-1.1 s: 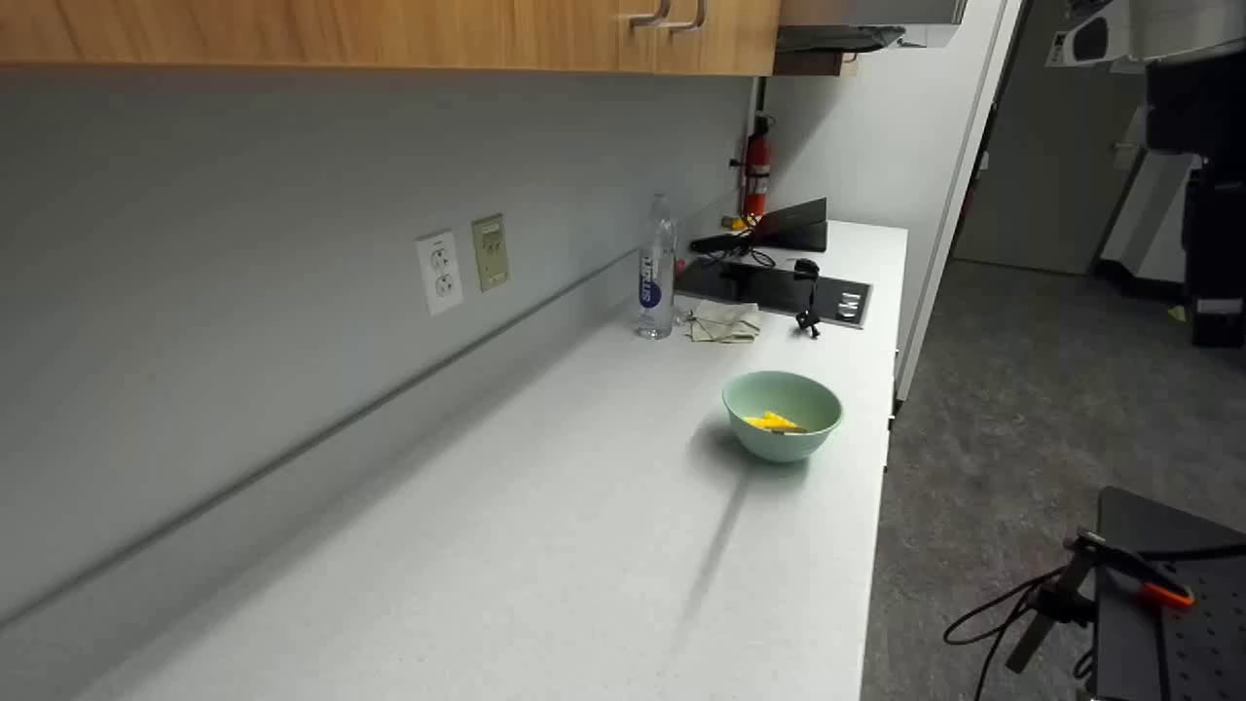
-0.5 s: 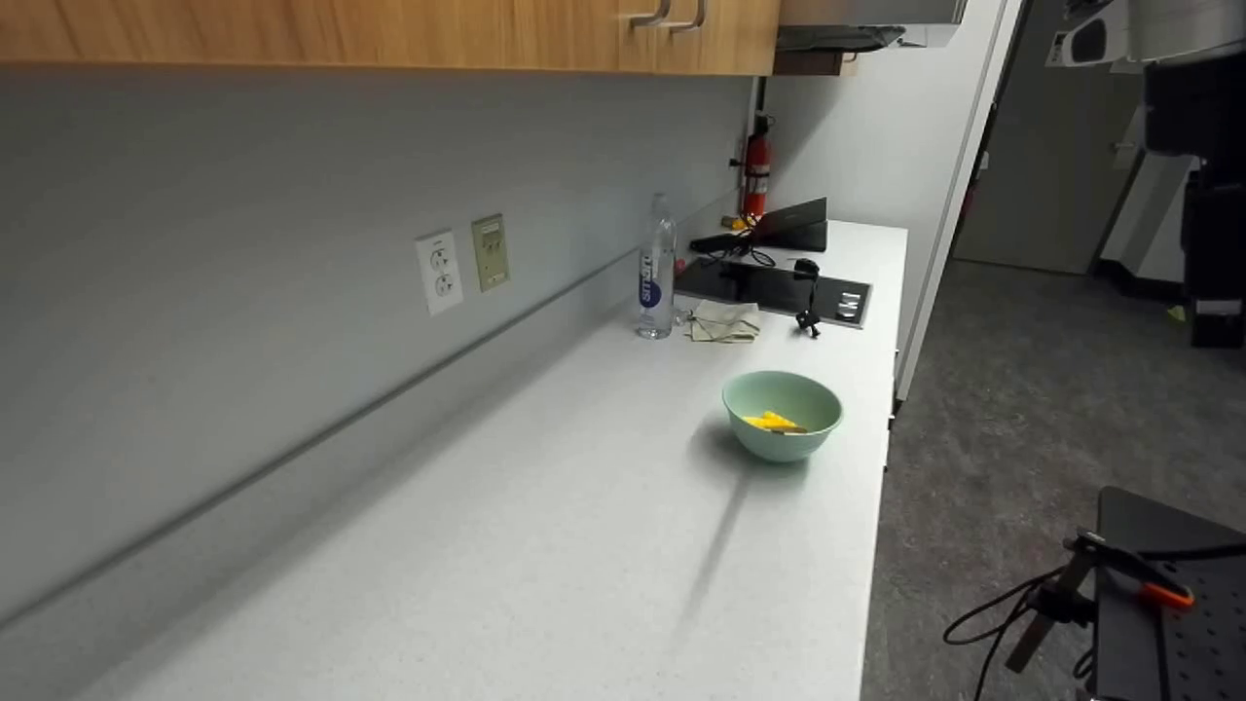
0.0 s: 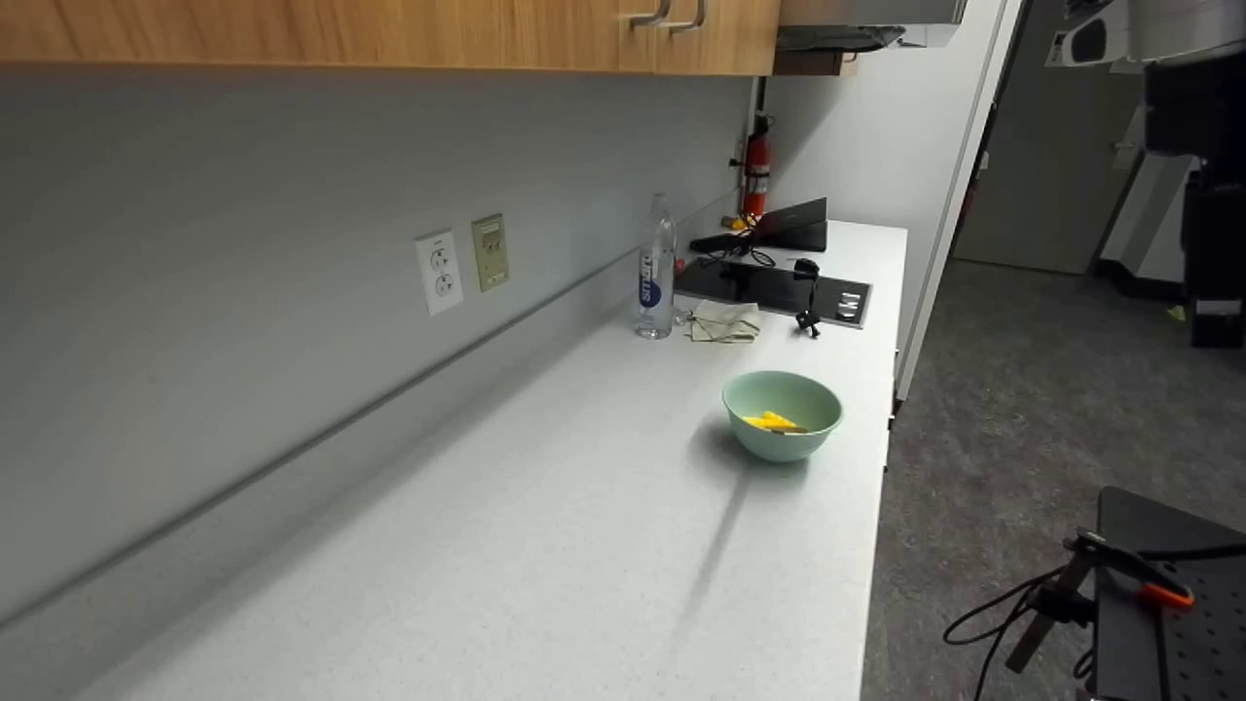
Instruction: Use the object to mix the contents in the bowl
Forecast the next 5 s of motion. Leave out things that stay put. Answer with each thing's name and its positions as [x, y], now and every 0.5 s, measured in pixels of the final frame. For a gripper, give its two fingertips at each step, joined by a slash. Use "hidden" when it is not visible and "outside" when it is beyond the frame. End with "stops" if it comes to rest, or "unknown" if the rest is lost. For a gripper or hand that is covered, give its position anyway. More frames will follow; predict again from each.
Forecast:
gripper: [1224, 284]/[1215, 343] [1224, 284]/[1215, 343] [1224, 284]/[1215, 343] [1224, 284]/[1215, 343] [1224, 284]/[1215, 343] [1218, 284]/[1207, 342] [1170, 288]/[1153, 342] [1158, 291]/[1138, 342] [1065, 320]/[1015, 348] [997, 324]/[938, 341] [996, 323]/[942, 345]

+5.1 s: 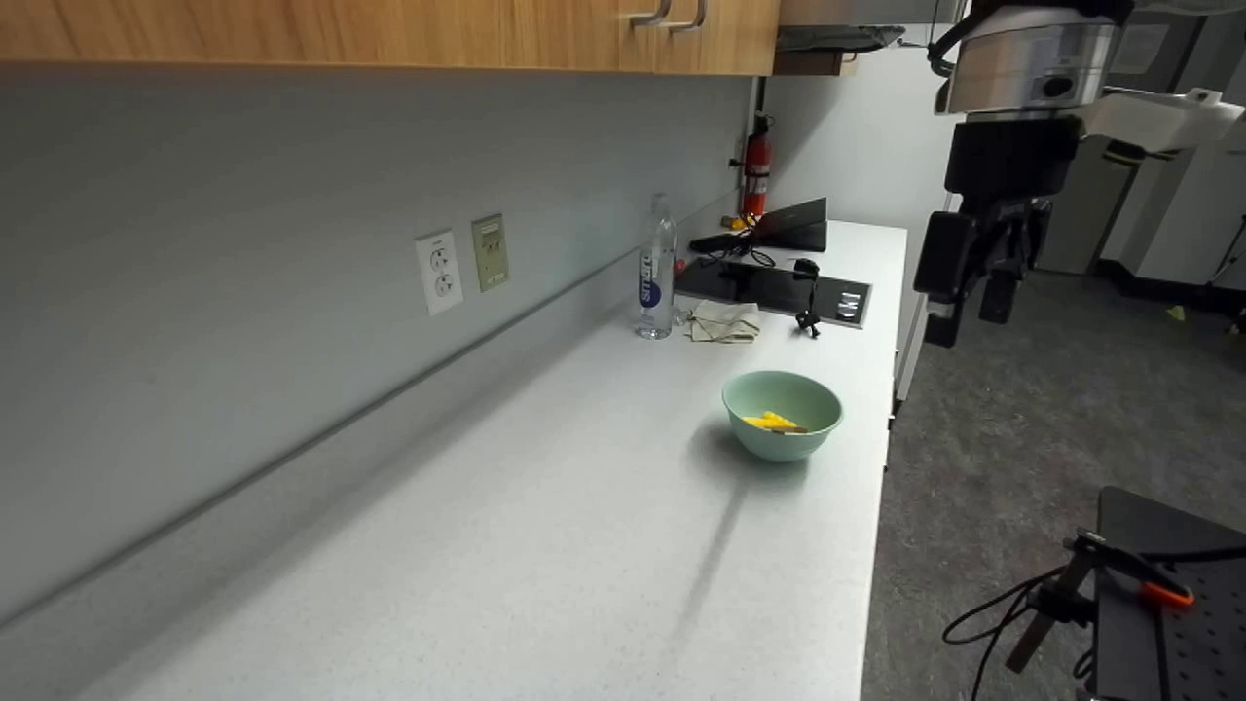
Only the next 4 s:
gripper: [991, 321]/[940, 344] [928, 299]/[912, 323] [917, 300]/[911, 326] [898, 312]/[917, 339] [866, 314]/[899, 340] [856, 327]/[900, 353] [824, 356]/[887, 379] [824, 360]/[887, 383] [800, 370]/[874, 392]

